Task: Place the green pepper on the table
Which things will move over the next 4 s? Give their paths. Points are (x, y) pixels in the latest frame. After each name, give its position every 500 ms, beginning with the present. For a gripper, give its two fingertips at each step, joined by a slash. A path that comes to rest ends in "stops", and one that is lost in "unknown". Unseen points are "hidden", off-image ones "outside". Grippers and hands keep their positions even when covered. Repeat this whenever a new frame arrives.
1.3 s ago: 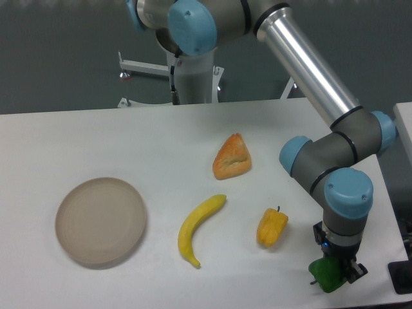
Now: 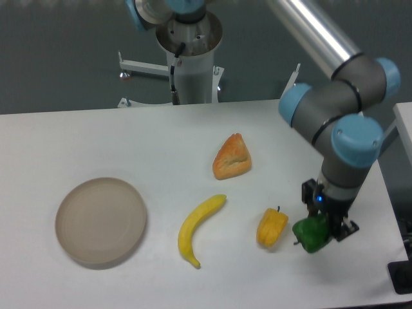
green pepper: (312, 234) (316, 185) (311, 169) (305, 165) (298, 163) (294, 163) stops
robot gripper: (313, 218)/(332, 238) (317, 168)/(335, 187) (313, 153)/(330, 172) (307, 150)/(324, 168) (300, 149)/(317, 167) (295, 149)/(312, 167) (294, 148)/(312, 169) (293, 146)/(312, 170) (292, 144)/(312, 172)

